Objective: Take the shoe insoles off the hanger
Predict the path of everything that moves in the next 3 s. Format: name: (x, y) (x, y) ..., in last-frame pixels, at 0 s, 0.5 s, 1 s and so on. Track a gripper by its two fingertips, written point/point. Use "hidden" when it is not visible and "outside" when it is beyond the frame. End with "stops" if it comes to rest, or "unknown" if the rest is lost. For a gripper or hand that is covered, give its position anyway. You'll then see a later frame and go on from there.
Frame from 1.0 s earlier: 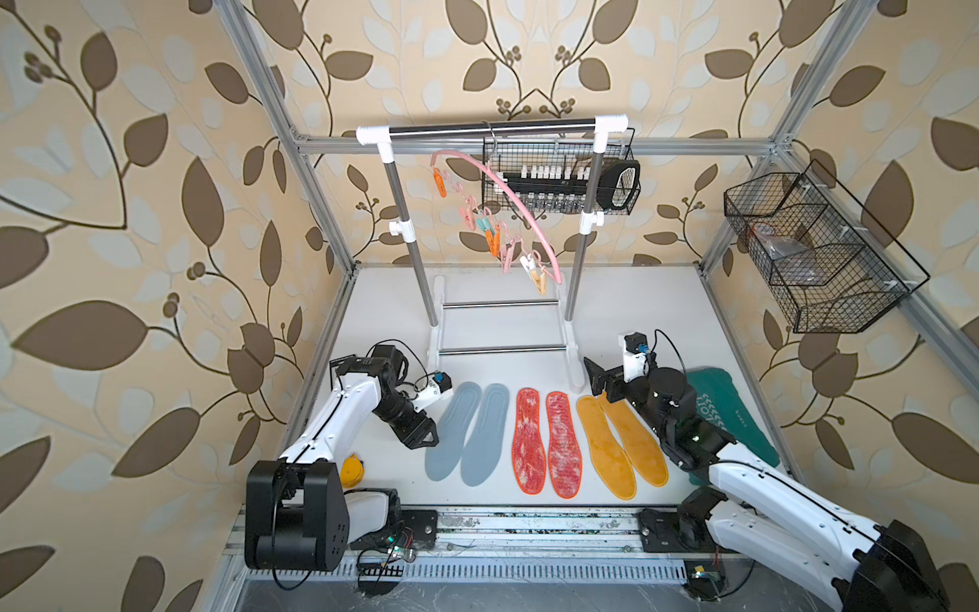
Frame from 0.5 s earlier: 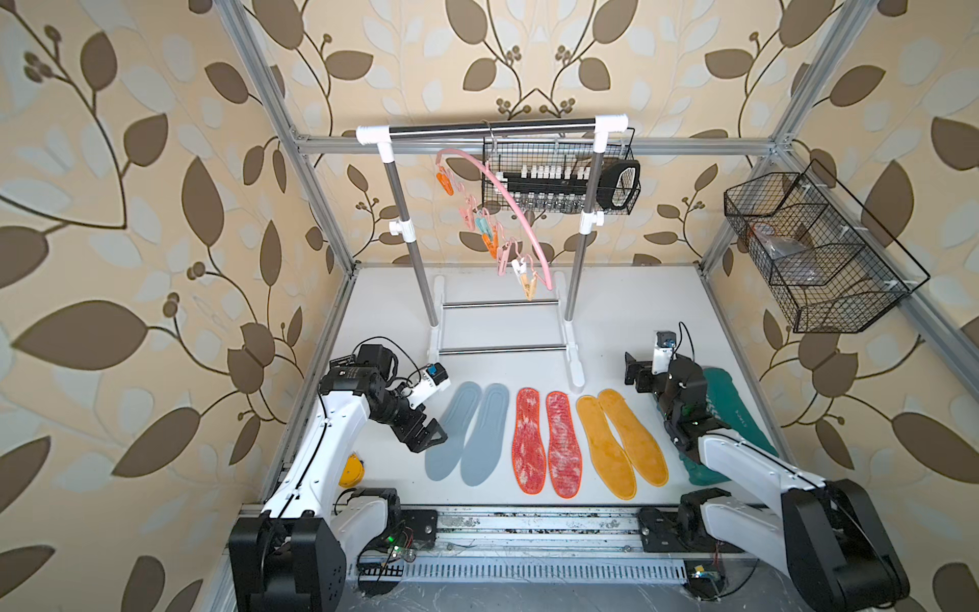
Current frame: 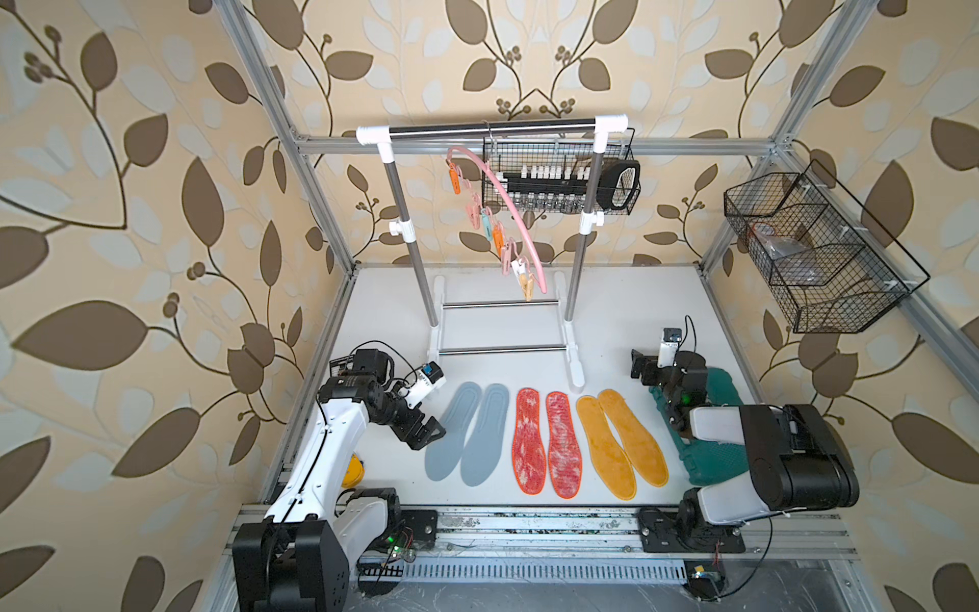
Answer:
robot's left gripper: (420, 406)/(443, 433) (428, 374)/(451, 398) (417, 362)/(447, 379) (392, 356)/(427, 360) stops

